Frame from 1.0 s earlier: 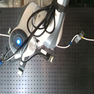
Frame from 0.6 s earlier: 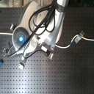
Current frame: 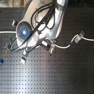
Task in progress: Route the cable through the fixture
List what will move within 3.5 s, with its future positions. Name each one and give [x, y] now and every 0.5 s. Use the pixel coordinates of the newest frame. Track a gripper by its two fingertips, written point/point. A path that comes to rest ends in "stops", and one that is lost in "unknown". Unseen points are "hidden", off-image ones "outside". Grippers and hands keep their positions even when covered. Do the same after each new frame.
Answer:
robot's right gripper: [35, 38]/[36, 38] [34, 33]/[35, 32] [33, 31]/[34, 31] [34, 31]/[35, 30] [34, 31]/[34, 30] [31, 30]/[31, 28] [32, 30]/[32, 29] [31, 30]/[31, 29]

